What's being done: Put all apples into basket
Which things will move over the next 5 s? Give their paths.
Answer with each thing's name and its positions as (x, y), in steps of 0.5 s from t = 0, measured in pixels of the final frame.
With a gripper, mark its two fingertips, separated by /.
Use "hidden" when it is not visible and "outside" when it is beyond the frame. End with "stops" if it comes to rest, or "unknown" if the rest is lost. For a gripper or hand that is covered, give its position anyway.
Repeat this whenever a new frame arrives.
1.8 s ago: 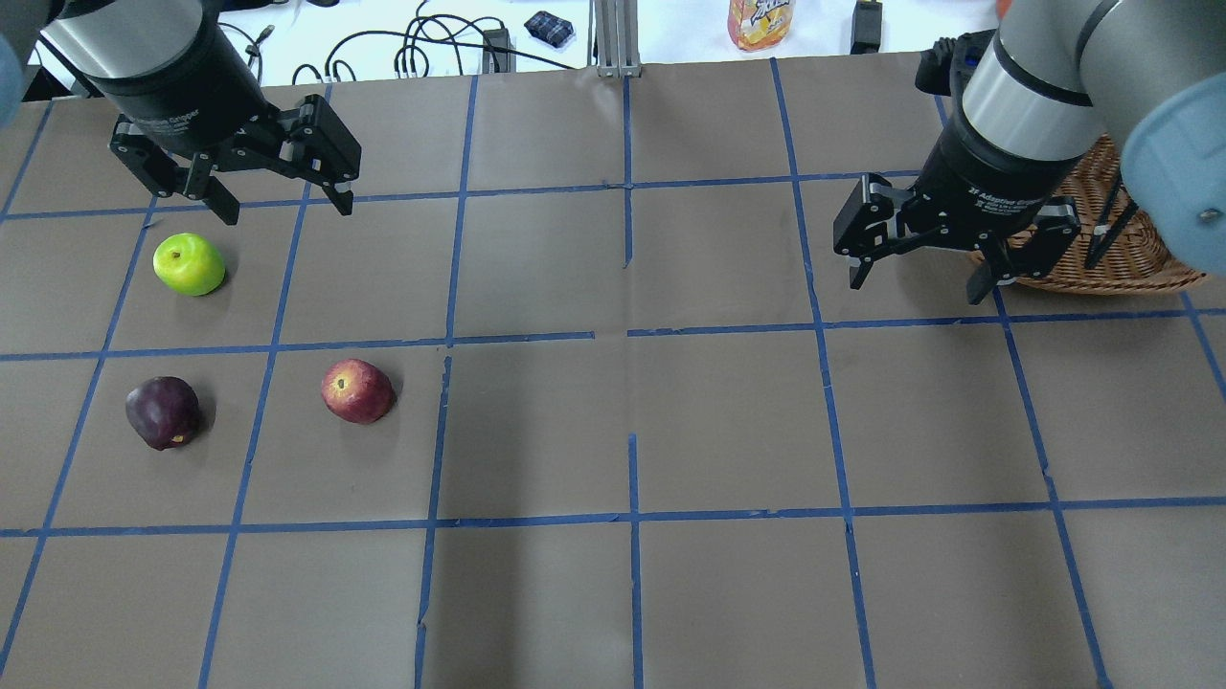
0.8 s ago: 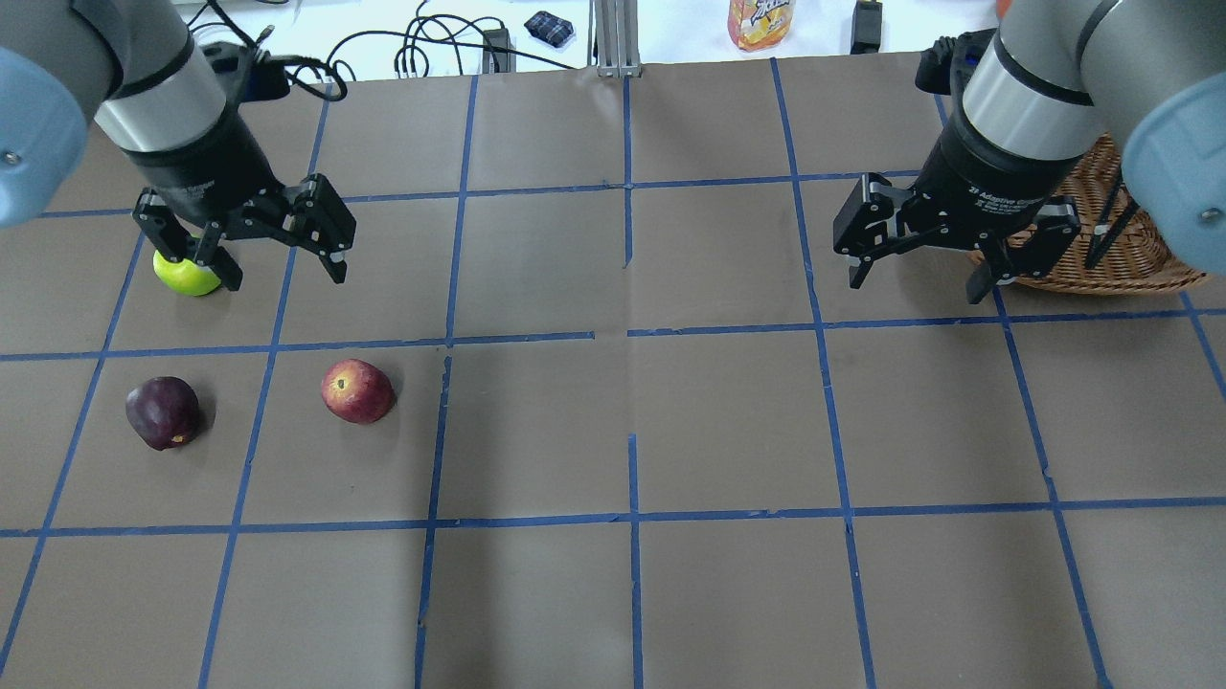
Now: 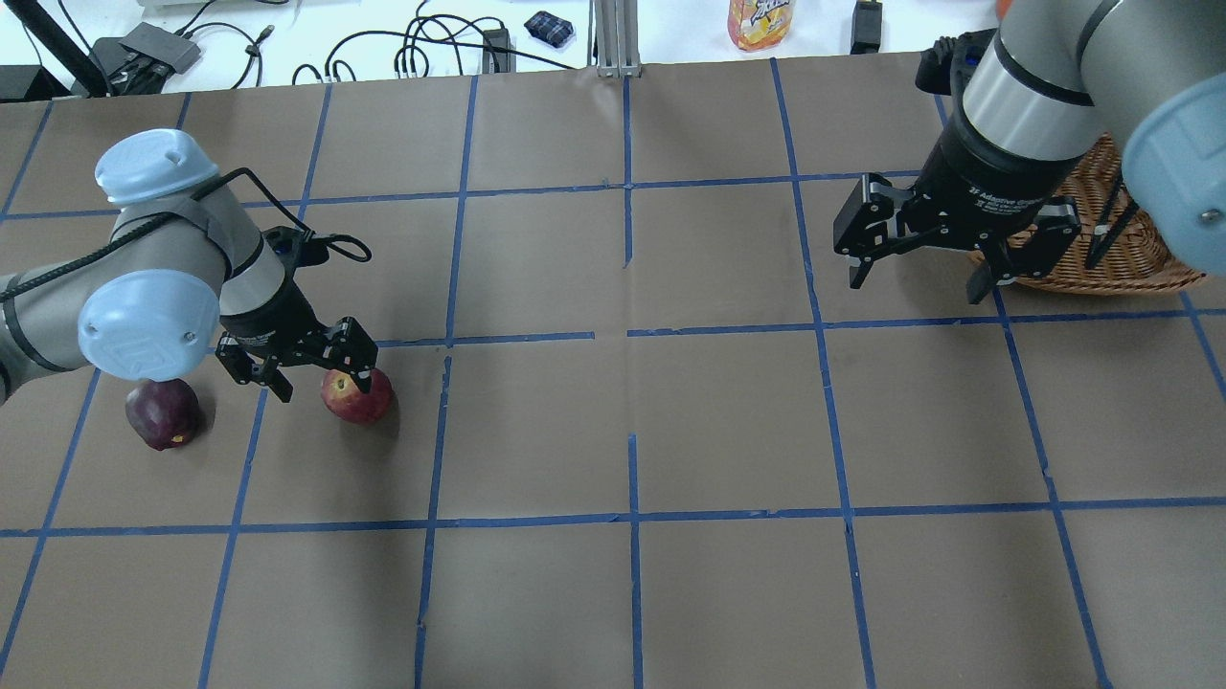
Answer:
red apple: (356, 390) (355, 392) (416, 359) (485, 322) (598, 302) (623, 301) stops
robot's left gripper: (294, 395)/(367, 387) (321, 409)/(387, 401) (337, 386)/(389, 379) (459, 340)/(508, 320) (587, 317)/(636, 295) (578, 301)/(642, 282) (440, 251)/(506, 234) (238, 315)/(307, 308) (132, 381)/(203, 367) (135, 400)/(204, 384) (128, 415)/(197, 400)
robot's right gripper: (857, 281)/(964, 295) (857, 281)/(964, 295) (857, 281)/(964, 295) (859, 280)/(966, 293) (871, 265)/(978, 280) (862, 250)/(963, 264) (822, 225)/(913, 240) (706, 227)/(784, 244) (624, 260)/(695, 275) (604, 277)/(671, 290) (599, 280)/(664, 292)

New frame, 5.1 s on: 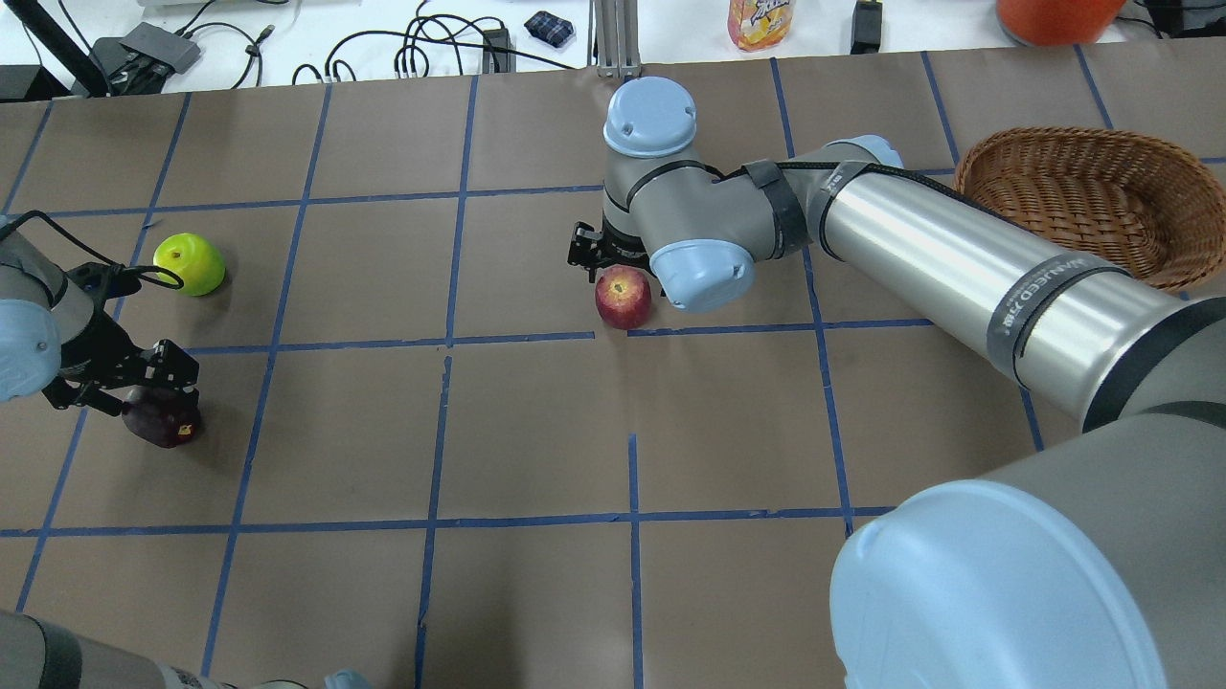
red apple: (623, 297) (623, 298) (627, 289) (726, 260) (908, 218) (1089, 177) (1154, 196) (1163, 213) (1160, 223) (1157, 233) (1157, 234)
dark purple apple: (163, 411) (164, 417) (164, 417) (243, 393) (395, 351) (548, 310) (608, 300) (623, 307) (628, 316) (634, 325) (646, 310)
robot's left gripper: (125, 415)/(195, 401) (129, 434)/(198, 418) (135, 440)/(202, 425) (146, 416)/(213, 405) (343, 353)/(406, 337) (532, 307)/(598, 295) (585, 310)/(649, 307) (573, 281)/(640, 276) (566, 297)/(633, 285) (607, 347)/(665, 315) (620, 330)/(679, 299)
robot's right gripper: (597, 278)/(662, 291) (591, 288)/(655, 300) (595, 293)/(647, 302) (651, 235)/(708, 245) (880, 165)/(944, 174) (1070, 162)/(1137, 161) (1130, 201)/(1195, 200) (1136, 221)/(1200, 222) (1118, 197)/(1197, 197) (1000, 164)/(1078, 164) (906, 170)/(981, 176)

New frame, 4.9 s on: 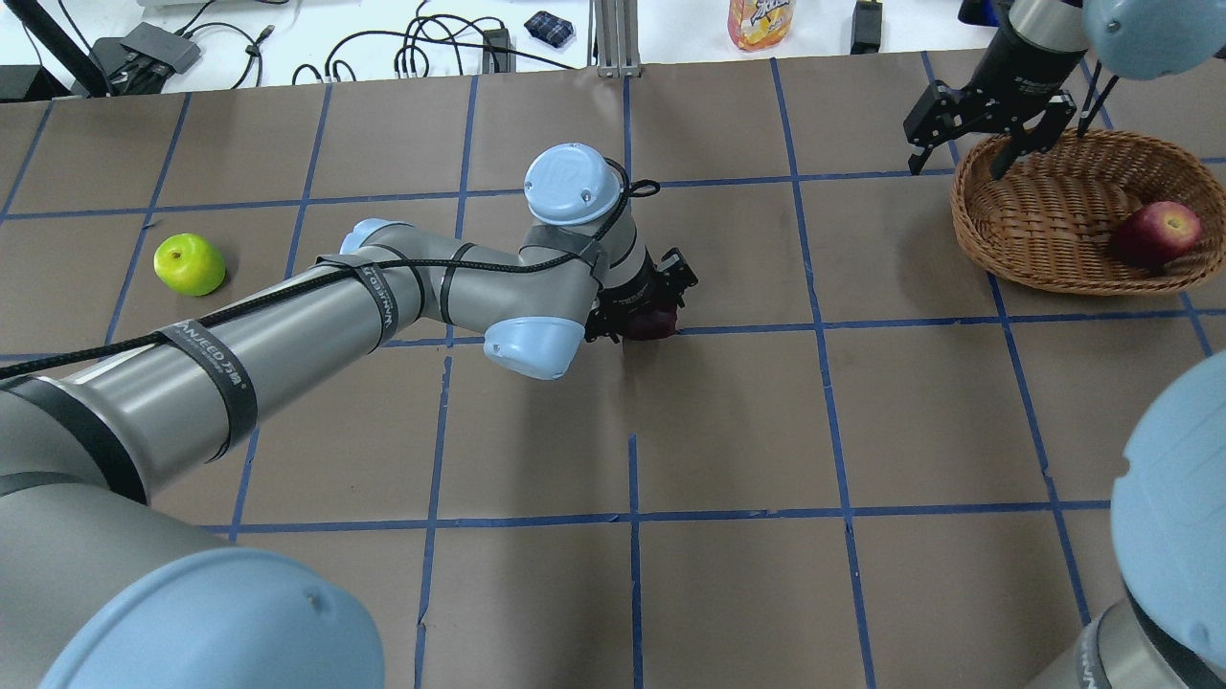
robot's left gripper: (618, 336)/(676, 304) (624, 307)/(685, 285) (614, 342)/(674, 322) (605, 363)/(666, 343) (508, 341)/(570, 321) (316, 281)/(381, 270) (182, 195)/(252, 197) (140, 221)/(205, 222) (168, 258)/(227, 258) (179, 279)/(234, 277) (169, 264)/(225, 259)
robot's right gripper: (917, 169)/(992, 175) (855, 177)/(931, 183) (846, 177)/(922, 182) (833, 171)/(910, 178) (794, 171)/(872, 182) (706, 193)/(776, 218) (653, 216)/(716, 245) (623, 234)/(683, 264) (621, 265)/(679, 294) (614, 272)/(672, 302) (610, 285)/(668, 313)

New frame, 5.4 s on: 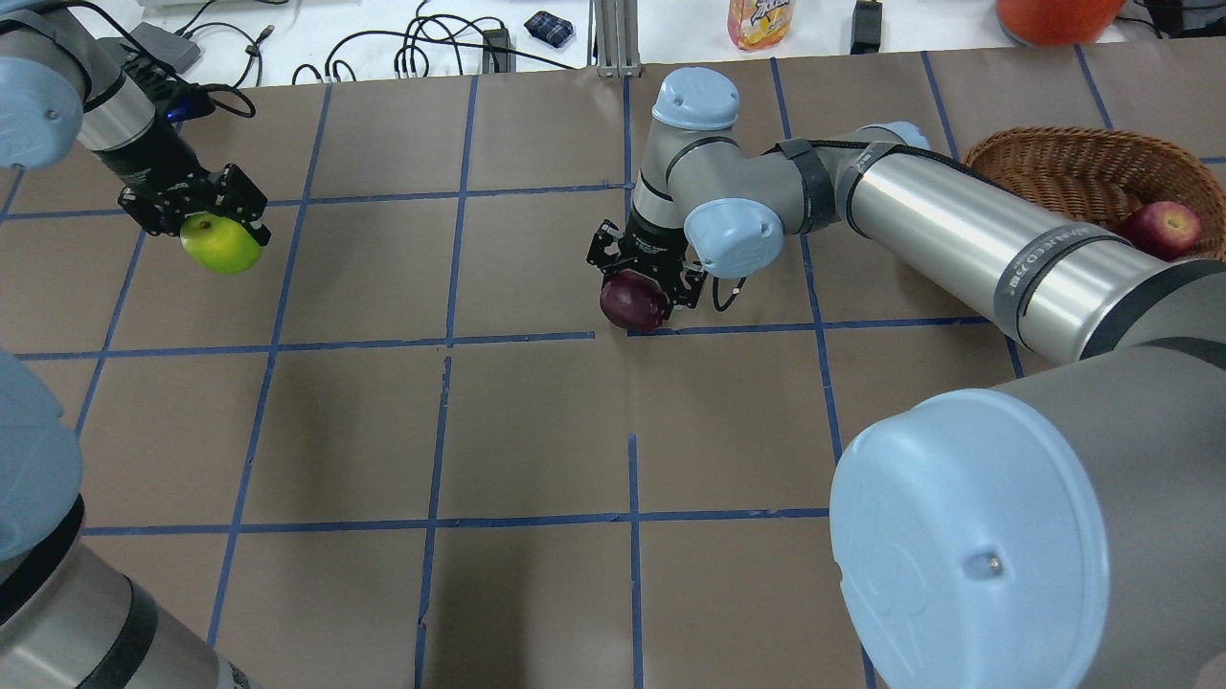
dark purple apple: (634, 299) (653, 274) (814, 195) (1005, 181) (1087, 199) (1092, 218) (1089, 220) (1084, 220) (1084, 217) (1084, 216) hidden
green apple: (220, 241) (320, 227) (494, 217) (596, 248) (636, 272) (649, 281) stops
robot's left gripper: (210, 252)/(266, 242) (303, 243)/(358, 223) (472, 229)/(528, 207) (582, 261)/(639, 237) (611, 284)/(666, 264) (621, 288)/(681, 263) (576, 236)/(639, 204) (417, 197)/(494, 170) (287, 206)/(384, 183) (236, 209)/(343, 186) (188, 218)/(298, 201)
robot's right gripper: (611, 290)/(666, 315) (625, 269)/(682, 294) (777, 187)/(840, 212) (988, 174)/(1060, 184) (1054, 194)/(1123, 196) (1059, 215)/(1124, 213) (1058, 218)/(1123, 218) (1069, 192)/(1143, 191) (938, 160)/(1015, 158) (743, 189)/(817, 200) (641, 220)/(707, 237)

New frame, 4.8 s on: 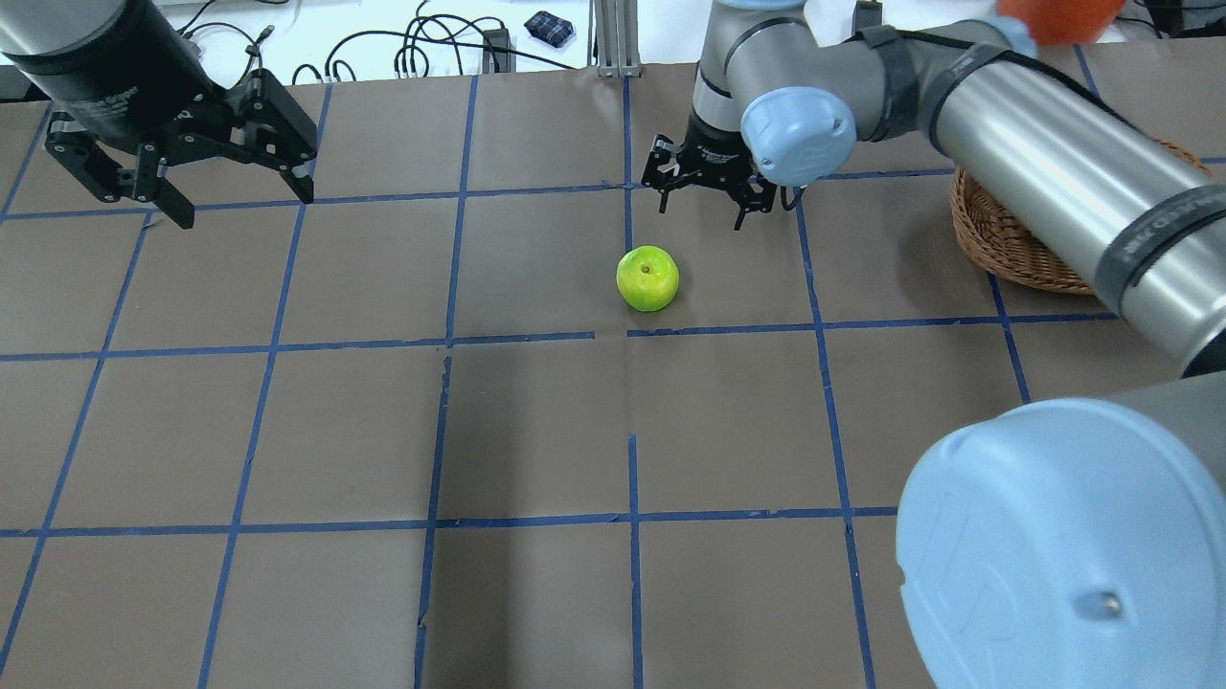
green apple: (647, 278) (647, 278) (650, 272) (653, 266) (669, 246) (810, 217) (957, 196) (1047, 200) (1041, 218) (1026, 224) (1025, 224)
robot's right gripper: (671, 208)/(740, 223) (622, 238)/(686, 255) (623, 265)/(685, 281) (617, 281)/(675, 295) (639, 249)/(697, 264) (834, 161)/(901, 176) (983, 171)/(1055, 177) (1009, 202)/(1077, 207) (1003, 219)/(1069, 225) (1004, 210)/(1077, 216) (1014, 173)/(1098, 179)

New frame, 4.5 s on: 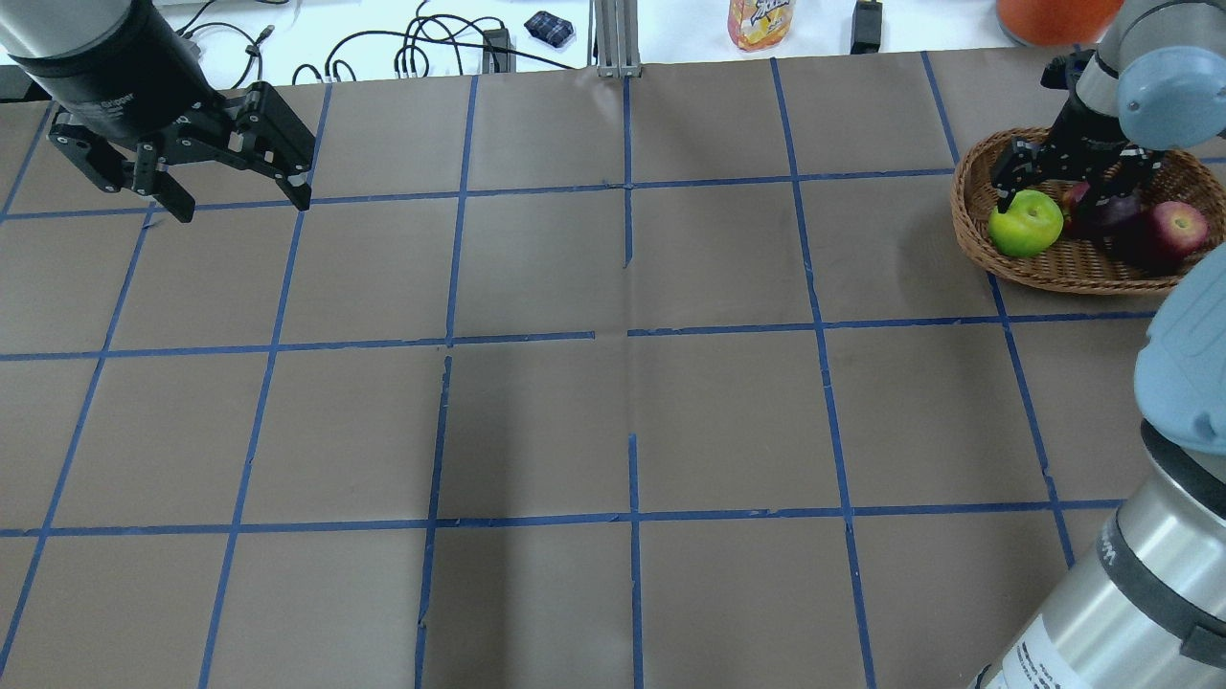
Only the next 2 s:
robot's right gripper: (1005, 208)/(1078, 214) (1014, 171)/(1099, 176) (983, 169)/(1087, 168) (893, 232)/(1005, 233) (860, 257)/(971, 259)

